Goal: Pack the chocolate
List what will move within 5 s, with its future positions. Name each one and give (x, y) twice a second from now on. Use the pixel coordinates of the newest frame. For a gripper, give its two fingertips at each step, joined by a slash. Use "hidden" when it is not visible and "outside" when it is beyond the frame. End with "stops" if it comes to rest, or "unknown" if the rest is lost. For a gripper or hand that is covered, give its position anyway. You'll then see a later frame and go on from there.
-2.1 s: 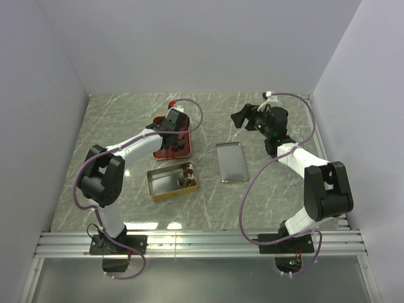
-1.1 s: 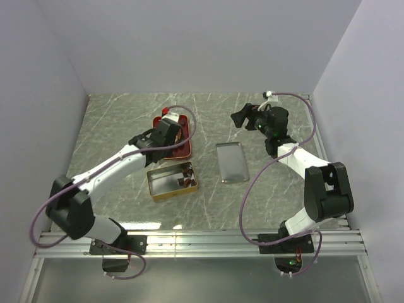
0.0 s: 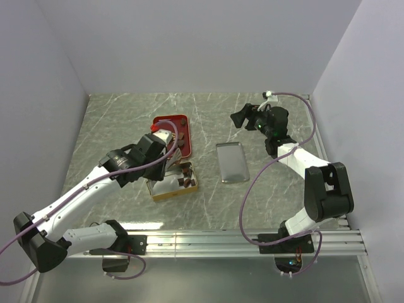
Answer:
metal tongs: (164, 169) (162, 173) (161, 175) (159, 170) (162, 157) (169, 142) (176, 137) (177, 136) stops
robot's left gripper: (158, 172)/(164, 174) (155, 176)/(161, 177) (154, 178)/(161, 180) (153, 175)/(160, 177) (147, 160)/(154, 161) (166, 139)/(173, 140) (173, 133)/(178, 135) (173, 134)/(179, 136) (174, 135)/(181, 138) stops

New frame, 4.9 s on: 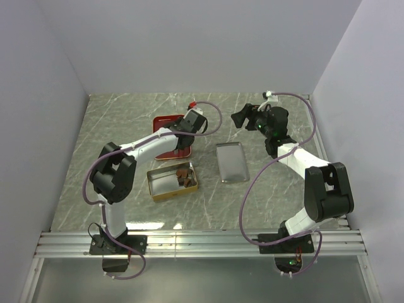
metal tongs: (180, 137) (180, 137) (180, 137) (180, 137) (180, 139) (179, 142) (179, 147) (179, 151) stops
robot's left gripper: (176, 137)/(181, 139) (173, 136)/(179, 139) (174, 136)/(179, 139) (172, 136)/(176, 138) (169, 139)/(173, 141) (170, 137)/(175, 140) (170, 142)/(176, 145) (166, 150)/(172, 153) (164, 150)/(170, 153) (163, 150)/(170, 153) (162, 153)/(170, 156)

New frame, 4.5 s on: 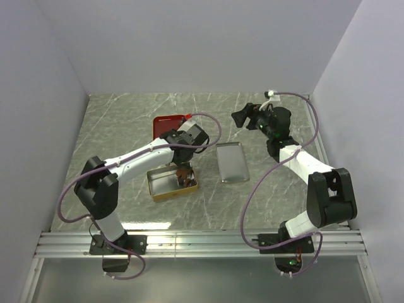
metal tongs: (177, 151) (176, 151) (175, 151) (175, 151) (175, 151) (172, 151) (168, 151) (165, 153) (164, 155) (164, 157) (160, 164)
robot's left gripper: (163, 150)/(170, 153) (162, 153)/(170, 156) (161, 154)/(169, 157) (162, 154)/(169, 157) (163, 155)/(168, 157) (158, 154)/(163, 156) (157, 154)/(162, 156) (158, 153)/(163, 154) (157, 155)/(162, 156) (159, 158)/(164, 159) (154, 167)/(159, 169)

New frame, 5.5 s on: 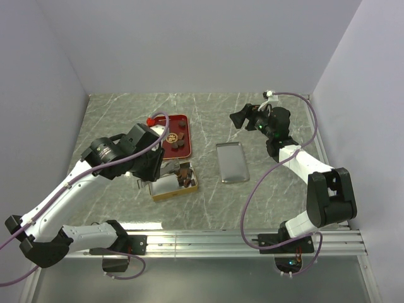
metal tongs: (158, 174) (160, 167) (167, 153) (171, 147) stops
robot's left gripper: (152, 174)/(159, 176) (152, 170)/(159, 172) (157, 154)/(165, 156) (161, 148)/(171, 151) (162, 151)/(171, 155) (162, 153)/(171, 157) (159, 155)/(168, 159) (160, 154)/(169, 159) (160, 153)/(168, 157) stops

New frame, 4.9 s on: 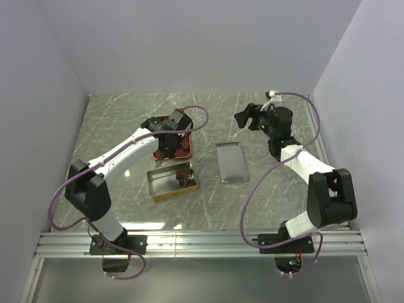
metal tongs: (172, 148) (170, 143) (173, 138) (174, 139) (171, 144) (165, 152) (167, 150) (166, 149) stops
robot's left gripper: (163, 153)/(167, 155) (160, 149)/(166, 152) (164, 143)/(171, 146) (167, 145)/(174, 149) (167, 147)/(174, 150) (167, 147)/(173, 150) (155, 152)/(170, 157) (155, 153)/(170, 155) (157, 152)/(171, 154) (155, 151)/(170, 152) (152, 152)/(168, 153)

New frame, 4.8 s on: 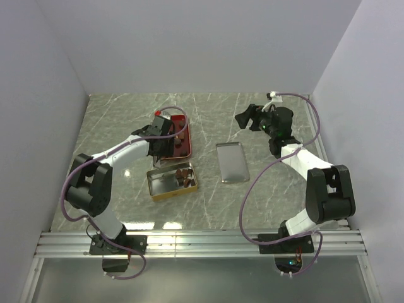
metal tongs: (164, 147) (165, 147) (165, 147) (166, 146) (167, 144) (168, 151) (170, 155) (171, 155) (170, 153) stops
robot's left gripper: (153, 153)/(168, 154) (150, 150)/(167, 151) (152, 155)/(168, 156) (158, 155)/(166, 156) (159, 150)/(167, 151) (158, 159)/(167, 161) (160, 163)/(170, 166) (162, 164)/(172, 166) (160, 162)/(169, 165) stops

